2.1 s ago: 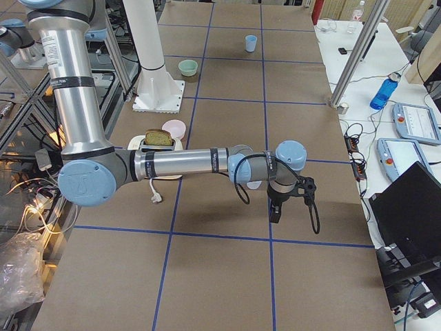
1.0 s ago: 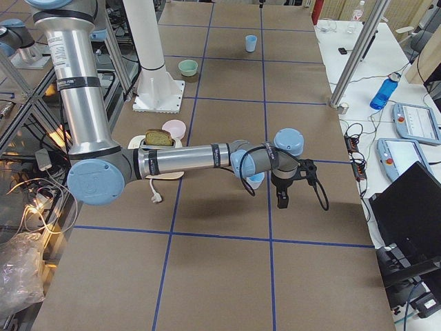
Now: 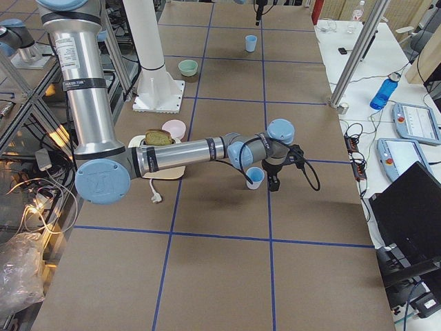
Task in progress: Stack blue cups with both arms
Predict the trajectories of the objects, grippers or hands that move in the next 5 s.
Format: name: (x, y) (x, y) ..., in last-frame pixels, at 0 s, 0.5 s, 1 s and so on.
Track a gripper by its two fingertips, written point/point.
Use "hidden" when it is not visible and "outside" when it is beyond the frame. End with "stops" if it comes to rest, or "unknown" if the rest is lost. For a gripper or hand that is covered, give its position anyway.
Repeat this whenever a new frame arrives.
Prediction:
light blue cup: (251, 43) (251, 43) (251, 43) (251, 46) (252, 51) (252, 55) (252, 60) (249, 65) (246, 71) (243, 79) (240, 86)
left gripper: (274, 191)/(273, 188) (270, 188)/(269, 185) (267, 186)/(264, 182) (264, 185)/(261, 181) (263, 187)/(260, 183) stops
right gripper: (257, 26)/(258, 23) (254, 31)/(255, 29) (251, 37)/(252, 34) (250, 42)/(250, 39) (251, 46)/(251, 44) (252, 51)/(252, 49) (251, 55)/(251, 53) (248, 60)/(249, 58) (245, 66)/(246, 64) (242, 74)/(243, 72) (239, 82)/(240, 80)

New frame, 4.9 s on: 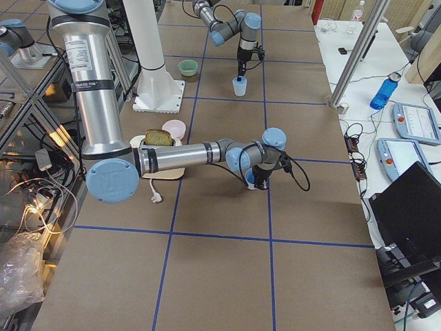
light blue cup: (254, 179) (255, 176) (258, 161) (261, 143) (258, 117) (254, 94) (247, 83) (243, 78) (242, 79) (241, 83) (241, 87)
left gripper: (263, 190)/(258, 185) (265, 184)/(260, 180) (269, 167)/(264, 164) (271, 147)/(266, 144) (264, 120)/(263, 118) (256, 97)/(258, 94) (248, 86)/(250, 83) (243, 81)/(244, 78) (242, 81)/(244, 78) (243, 83)/(244, 80) (244, 85)/(245, 81)
right gripper: (239, 81)/(240, 79) (238, 84)/(239, 82) (239, 85)/(240, 83) (242, 82)/(243, 79) (250, 63)/(251, 60) (257, 46)/(257, 44) (258, 43)/(259, 40) stops

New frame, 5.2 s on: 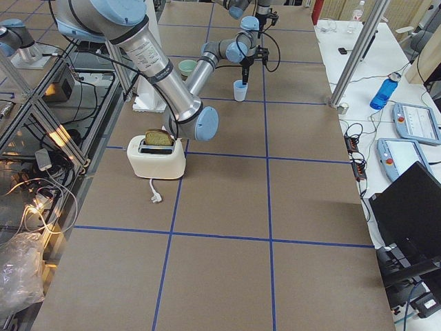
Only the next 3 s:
left gripper: (245, 85)/(245, 82) (262, 107)/(264, 104) (280, 128)/(282, 125) (292, 153)/(294, 150) (275, 195)/(277, 192) (256, 220)/(258, 217) (243, 223)/(245, 221)
right gripper: (258, 40)/(259, 38) (261, 29)/(261, 27) (263, 18)/(263, 16) (265, 8)/(265, 7) outside outside outside

